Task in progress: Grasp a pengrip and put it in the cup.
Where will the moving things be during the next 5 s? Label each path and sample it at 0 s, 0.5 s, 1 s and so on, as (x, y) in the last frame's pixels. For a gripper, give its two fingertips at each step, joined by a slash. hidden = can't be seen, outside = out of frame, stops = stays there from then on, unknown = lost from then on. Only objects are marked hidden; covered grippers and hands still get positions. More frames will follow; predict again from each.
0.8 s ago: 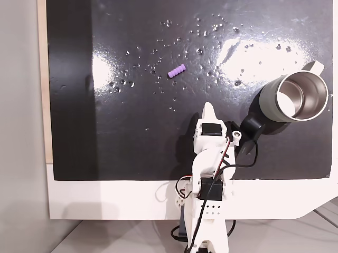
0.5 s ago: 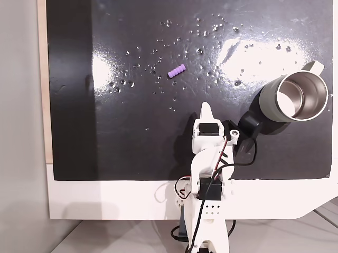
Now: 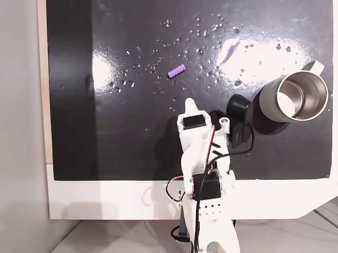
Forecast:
gripper: (190, 103)/(190, 103) (145, 118)/(145, 118) (154, 106)/(154, 106) (158, 89)/(158, 88) (163, 91)/(160, 87) (179, 79)/(169, 69) (182, 77)/(172, 68) (185, 73)/(185, 72) (193, 76)/(193, 76) (262, 97)/(261, 96) (322, 89)/(321, 88)

